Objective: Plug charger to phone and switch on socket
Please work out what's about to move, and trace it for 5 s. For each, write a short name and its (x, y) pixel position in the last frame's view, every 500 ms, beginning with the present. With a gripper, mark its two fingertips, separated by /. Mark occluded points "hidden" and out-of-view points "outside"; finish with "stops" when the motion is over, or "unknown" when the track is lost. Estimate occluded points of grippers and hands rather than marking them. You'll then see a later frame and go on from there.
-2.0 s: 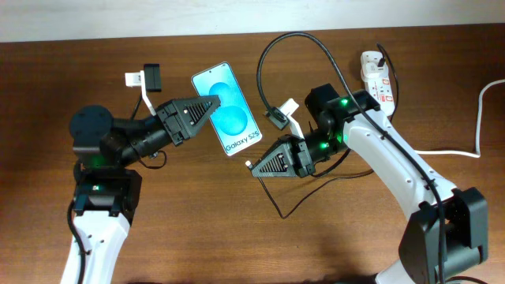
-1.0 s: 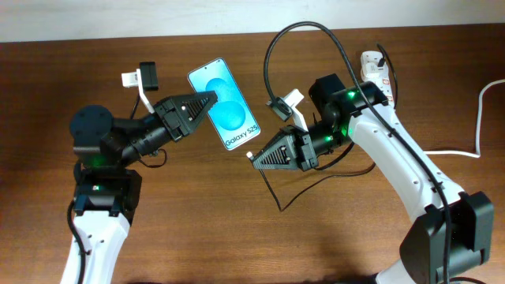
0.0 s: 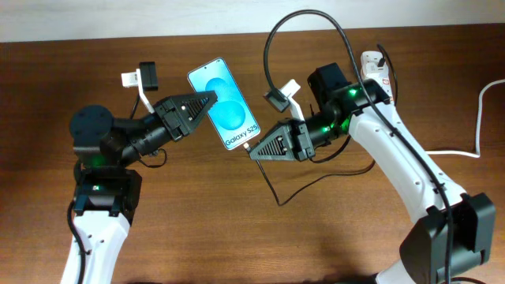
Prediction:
blue Galaxy phone: (224, 104) (224, 104) (221, 101) (219, 99) (219, 99) (223, 103) (228, 108) (233, 113) (231, 112) (227, 110) (238, 125)
black charging cable plug: (249, 149) (249, 148) (247, 144) (246, 141) (245, 141) (248, 145) (252, 151) (256, 157) (251, 152) (244, 146) (249, 157)
robot's left gripper: (214, 96)/(214, 96) (214, 96)/(214, 96) (214, 96)/(214, 96) (209, 91)/(210, 91) (209, 91)/(209, 91) (208, 90)/(208, 90) (204, 90)/(204, 89) (224, 105)/(224, 105) (222, 108)/(223, 108) (217, 109)/(218, 109) (230, 118)/(231, 118)
robot's right gripper: (251, 154)/(251, 154) (251, 153)/(251, 153) (251, 153)/(251, 153) (248, 145)/(248, 144) (248, 145)/(248, 144) (246, 139)/(246, 139) (242, 131)/(242, 131) (244, 129)/(241, 128) (267, 109)/(265, 110) (305, 111)/(338, 114) (313, 120)/(349, 122)

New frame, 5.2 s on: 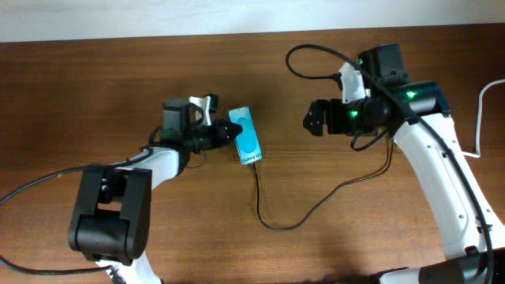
black charging cable plug: (254, 166) (253, 165) (244, 168) (244, 168) (245, 167) (245, 167) (244, 167) (243, 168) (243, 168) (241, 168) (238, 168)
robot's left gripper: (240, 128)/(241, 128) (234, 129)/(238, 128) (232, 132)/(239, 130) (224, 126)/(239, 123) (226, 131)/(235, 128) (219, 126)/(231, 122) (174, 132)/(186, 125) (170, 136)/(182, 128) (170, 140)/(183, 131) (170, 140)/(183, 131) (153, 125)/(170, 118)
robot's right gripper: (306, 124)/(342, 124) (304, 128)/(341, 127) (304, 128)/(341, 127) (304, 129)/(341, 127) (305, 127)/(333, 126) (278, 140)/(278, 140) (263, 149)/(263, 149) (256, 157)/(257, 158) (260, 158)/(260, 158) (253, 160)/(253, 160) (328, 126)/(328, 127)

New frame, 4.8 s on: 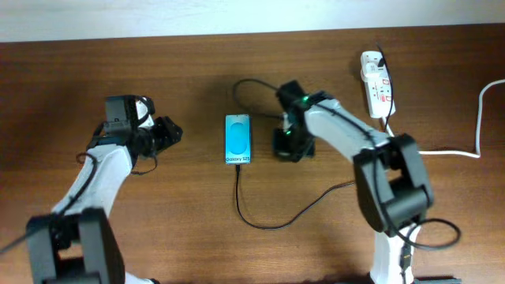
robot's left gripper: (169, 138)/(181, 130) (129, 155)/(151, 148) (113, 206)/(156, 190) (113, 208)/(156, 192) (113, 208)/(156, 192) (113, 208)/(156, 192) (113, 208)/(156, 192) (113, 208)/(156, 192) (113, 208)/(156, 192) (112, 208)/(156, 192) (107, 204)/(150, 190)
robot's right gripper: (283, 159)/(283, 159) (380, 144)/(380, 144) (405, 236)/(457, 245) (409, 243)/(461, 252) (395, 197)/(457, 188) (355, 173)/(401, 158) (354, 168)/(396, 159) (357, 167)/(400, 158) (363, 169)/(402, 170) stops

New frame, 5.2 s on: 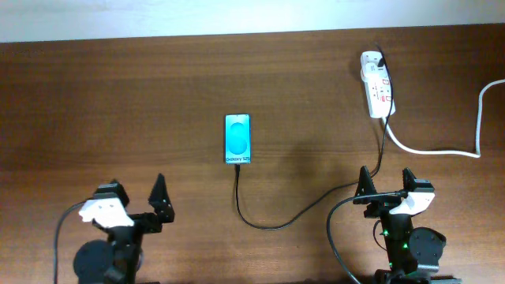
robot's left gripper: (118, 179)/(161, 174) (134, 174)/(176, 177) (127, 180)/(169, 178) stops
robot's right gripper: (364, 168)/(403, 170) (364, 168)/(403, 170) (364, 168)/(403, 170) (364, 168)/(403, 170) (365, 168)/(403, 170) (356, 166)/(392, 167) (356, 129)/(370, 132) (423, 93)/(423, 93) (415, 79)/(415, 79) (394, 86)/(394, 86) (382, 85)/(382, 85)

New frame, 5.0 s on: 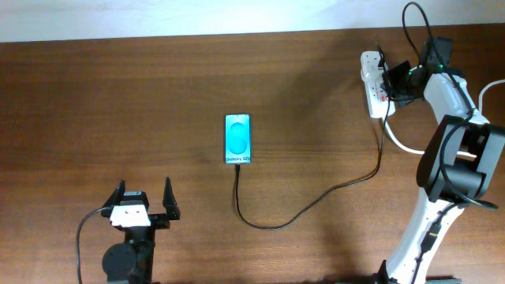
robot's right gripper: (382, 85)/(382, 85) (388, 78)/(388, 78) (387, 78)/(387, 78) (386, 77)/(386, 77) (382, 77)/(382, 77) (391, 77)/(391, 78) (387, 77)/(387, 77) (383, 80)/(383, 81) (386, 77)/(386, 77) (384, 79)/(384, 79) (359, 89)/(359, 89)

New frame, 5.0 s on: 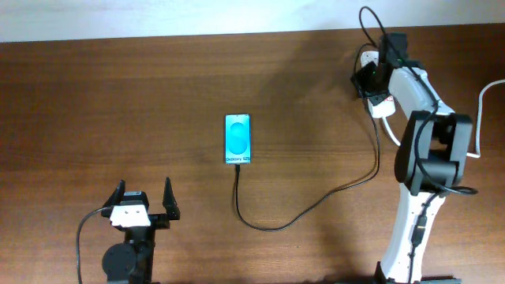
robot's right gripper: (359, 89)/(359, 89) (394, 81)/(394, 81) (389, 76)/(389, 76) (383, 81)/(383, 81) (388, 72)/(388, 72) (386, 80)/(386, 80) stops

